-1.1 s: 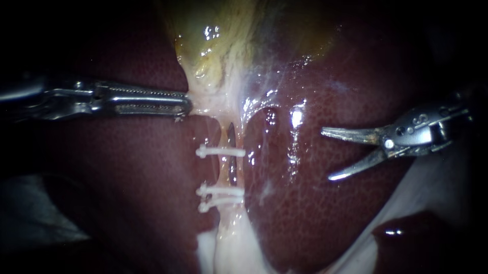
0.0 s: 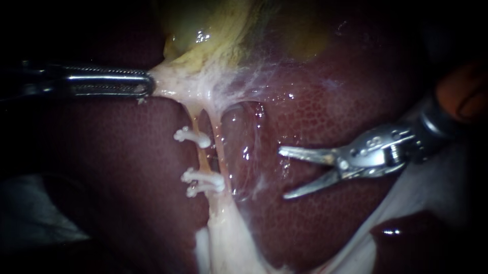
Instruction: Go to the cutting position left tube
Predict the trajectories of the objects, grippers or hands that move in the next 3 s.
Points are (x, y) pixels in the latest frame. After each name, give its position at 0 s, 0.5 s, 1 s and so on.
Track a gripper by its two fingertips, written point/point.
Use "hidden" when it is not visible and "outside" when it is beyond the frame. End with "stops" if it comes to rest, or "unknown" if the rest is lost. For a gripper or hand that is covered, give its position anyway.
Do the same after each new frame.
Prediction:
tissue tube with white clips: (204, 158) (204, 158) (204, 159) (203, 160) (201, 161) (197, 162) (194, 164)
right gripper: (279, 151)/(284, 197) (236, 154)/(238, 198) (205, 155)/(206, 197) (192, 154)/(194, 194) (179, 154)/(181, 191) (156, 153)/(154, 189) (145, 157)/(146, 193)

